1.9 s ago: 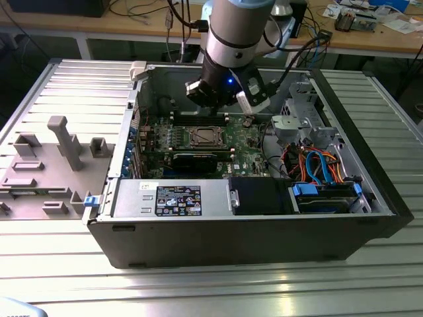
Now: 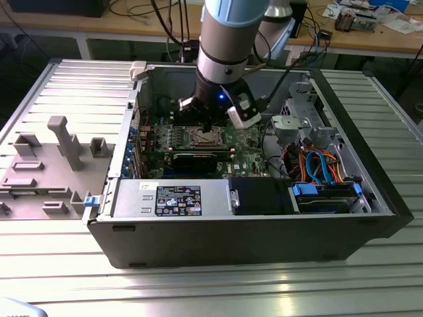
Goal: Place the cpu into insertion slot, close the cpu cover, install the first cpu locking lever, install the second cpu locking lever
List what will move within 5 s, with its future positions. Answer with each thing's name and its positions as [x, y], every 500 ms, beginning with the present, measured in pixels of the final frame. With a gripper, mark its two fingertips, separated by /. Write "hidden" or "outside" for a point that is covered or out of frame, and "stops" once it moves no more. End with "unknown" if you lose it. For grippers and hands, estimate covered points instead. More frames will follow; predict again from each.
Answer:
gripper: [207, 129]/[206, 129] [202, 133]/[201, 133] [200, 136]/[200, 136] [196, 139]/[196, 139] [194, 143]/[194, 143] [191, 146]/[190, 146] [189, 145]/[188, 145] stops

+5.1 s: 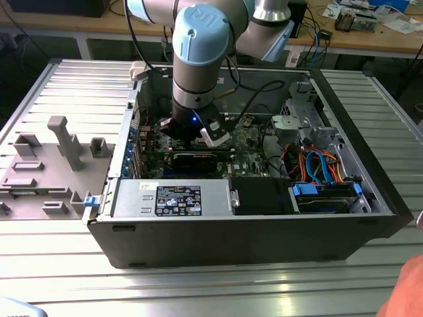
gripper: [187, 144]/[187, 144] [188, 144]/[188, 145] [188, 145]/[188, 145] [189, 143]/[189, 143] [193, 141]/[193, 141] [194, 139]/[194, 139] [195, 138]/[195, 138] [197, 137]/[196, 137] [198, 136]/[198, 136] stops

